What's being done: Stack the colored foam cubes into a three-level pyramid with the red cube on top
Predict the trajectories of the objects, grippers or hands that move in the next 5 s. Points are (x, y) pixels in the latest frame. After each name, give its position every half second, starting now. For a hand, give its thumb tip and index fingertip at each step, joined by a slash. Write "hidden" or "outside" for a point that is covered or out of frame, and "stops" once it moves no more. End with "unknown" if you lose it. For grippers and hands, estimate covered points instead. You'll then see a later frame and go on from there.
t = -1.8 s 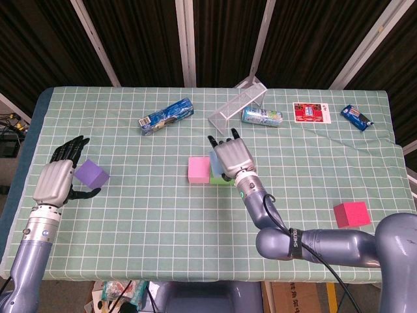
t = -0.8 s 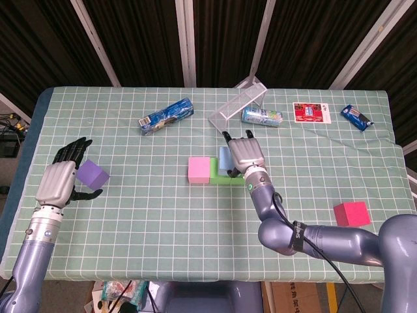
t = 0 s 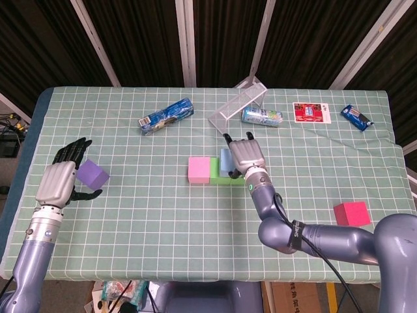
right robot hand: (230, 173)/(225, 134) (231, 173)/(226, 134) (232, 172)/(227, 134) (232, 173)/(227, 135) (233, 174)/(228, 135) (234, 174)/(229, 135) (234, 174)/(229, 136) (233, 174)/(228, 137) (234, 176)/(228, 139) (237, 182)/(230, 144) (247, 183)/(241, 142)

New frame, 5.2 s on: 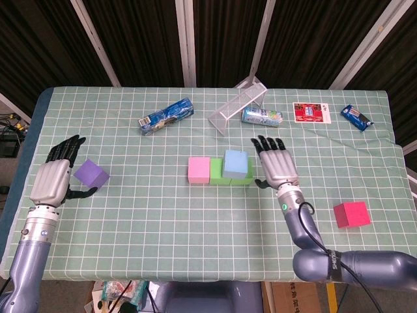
purple foam cube: (92, 175) (92, 175) (92, 175) (92, 175) (93, 175) (100, 172) (103, 172) (107, 170) (133, 158) (172, 154) (195, 157)
left robot hand: (96, 188)/(85, 138) (99, 189)/(89, 140) (86, 191)/(79, 144) (61, 193)/(51, 149) (64, 186)/(60, 145) (88, 184)/(91, 144) (100, 183)/(105, 144) (106, 180)/(111, 141) (132, 170)/(135, 128) (171, 165)/(177, 122) (194, 168)/(203, 125)
right robot hand: (256, 181)/(252, 139) (316, 195)/(322, 152) (337, 201)/(348, 160) (331, 201)/(342, 160) (327, 202)/(337, 162) (329, 203)/(339, 163) (328, 203)/(339, 163) (327, 204)/(337, 163) (326, 203)/(337, 163) (327, 202)/(339, 162) (328, 200)/(341, 161)

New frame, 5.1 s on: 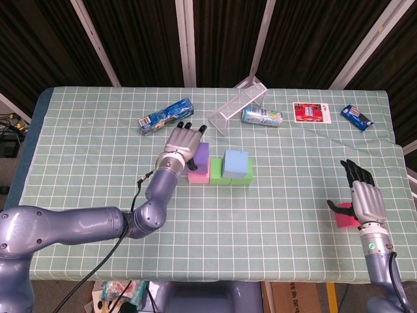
purple foam cube: (197, 158) (201, 160) (205, 160) (207, 161) stops
left robot hand: (196, 168)/(205, 126) (200, 170)/(210, 128) (203, 171)/(214, 129) (205, 172)/(217, 130) stops

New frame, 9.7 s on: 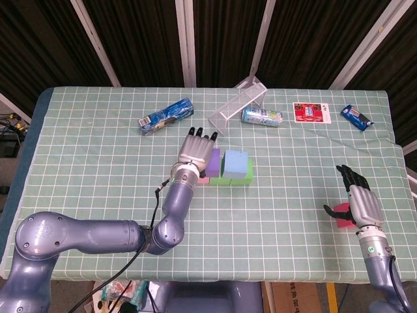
left robot hand: (203, 176)/(216, 133) (190, 168)/(202, 125) (180, 163)/(192, 119) (186, 165)/(200, 123) (192, 167)/(207, 126) (195, 168)/(210, 128) (196, 169)/(212, 128) (198, 169)/(213, 129) (196, 169)/(212, 128) (193, 165)/(208, 125) (193, 164)/(208, 124)

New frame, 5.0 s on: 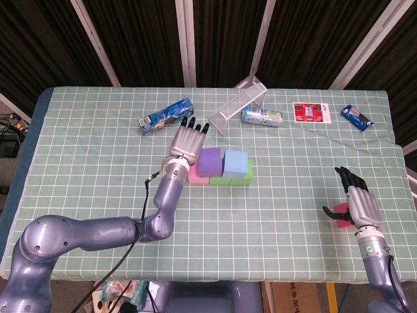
left robot hand: (193, 164)/(208, 124) (193, 162)/(208, 123) (195, 161)/(210, 122) (197, 160)/(212, 122) (199, 160)/(214, 122) (200, 161)/(215, 122) (195, 161)/(210, 121) (182, 162)/(195, 118) (154, 169)/(157, 123) (116, 184)/(111, 136) (102, 192)/(94, 142)
right robot hand: (323, 207)/(336, 168) (323, 207)/(336, 168) (324, 207)/(336, 168) (324, 207)/(336, 168) (323, 207)/(336, 168) (323, 207)/(336, 168) (323, 207)/(335, 168) (322, 207)/(334, 168) (322, 210)/(332, 170) (323, 216)/(329, 176) (329, 224)/(331, 184)

